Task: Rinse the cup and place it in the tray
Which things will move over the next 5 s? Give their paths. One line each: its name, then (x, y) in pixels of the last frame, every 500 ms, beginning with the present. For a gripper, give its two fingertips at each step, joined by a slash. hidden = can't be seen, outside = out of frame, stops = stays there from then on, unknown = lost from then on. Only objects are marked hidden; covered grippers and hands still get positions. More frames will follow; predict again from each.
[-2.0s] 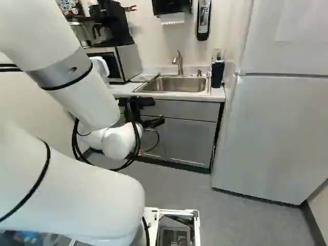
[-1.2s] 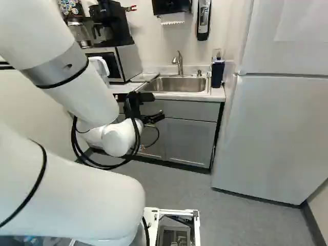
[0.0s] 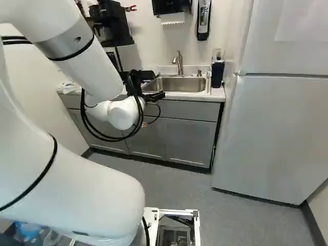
robot gripper: (140, 94)/(165, 95) (140, 87)/(165, 88) (139, 81)/(165, 82) (139, 76)/(164, 77) (139, 72)/(164, 73) (138, 67)/(164, 67) (138, 61)/(164, 62) (137, 56)/(163, 56) (137, 52)/(163, 52) (136, 47)/(163, 47) (136, 43)/(162, 43)

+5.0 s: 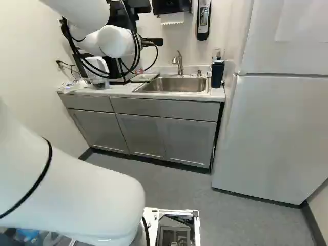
metal faucet lever: (179, 54) (179, 54) (179, 54) (179, 54) (179, 55) (179, 55) (170, 56) (159, 56) (155, 56) (155, 57) (149, 58)
dark navy cup: (217, 75) (217, 75) (217, 75) (218, 75) (218, 76) (219, 77) (212, 77) (203, 78) (202, 79) (206, 81) (204, 83)

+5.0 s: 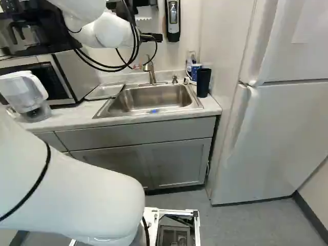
robot gripper: (135, 39)/(162, 38) (135, 39)/(162, 38) (135, 39)/(162, 39) (135, 40)/(162, 39) (136, 42)/(162, 41) (136, 46)/(163, 46) (138, 50)/(164, 49) (139, 53)/(165, 52) (141, 58)/(166, 58) (144, 58)/(167, 58) (146, 57)/(169, 57)

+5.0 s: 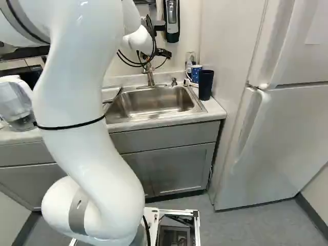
robot gripper: (147, 56)/(170, 56) (148, 53)/(170, 53) (148, 51)/(171, 51) (147, 50)/(170, 50) (145, 50)/(169, 50) (141, 52)/(166, 52) (137, 59)/(162, 59) (134, 72)/(160, 72) (133, 85)/(158, 84) (133, 91)/(158, 91) (133, 91)/(158, 91)

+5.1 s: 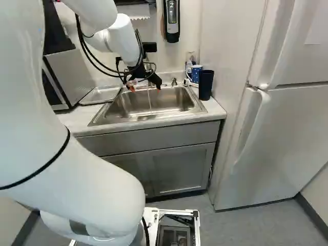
robot gripper: (133, 91)/(158, 91) (135, 91)/(160, 91) (137, 90)/(162, 92) (138, 90)/(163, 92) (141, 88)/(165, 91) (143, 87)/(167, 91) (145, 84)/(168, 90) (150, 80)/(172, 89) (155, 75)/(176, 86) (160, 69)/(179, 82) (165, 64)/(186, 79)

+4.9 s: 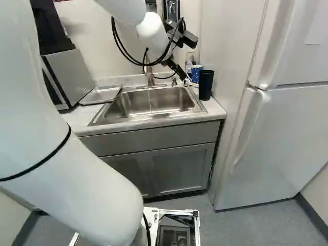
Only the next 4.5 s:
robot gripper: (164, 65)/(184, 80) (170, 64)/(192, 74) (172, 64)/(196, 70) (174, 64)/(197, 73) (178, 67)/(198, 78) (182, 71)/(199, 84) (186, 75)/(201, 89) (188, 77)/(203, 92) (191, 79)/(206, 93) (194, 81)/(209, 95)

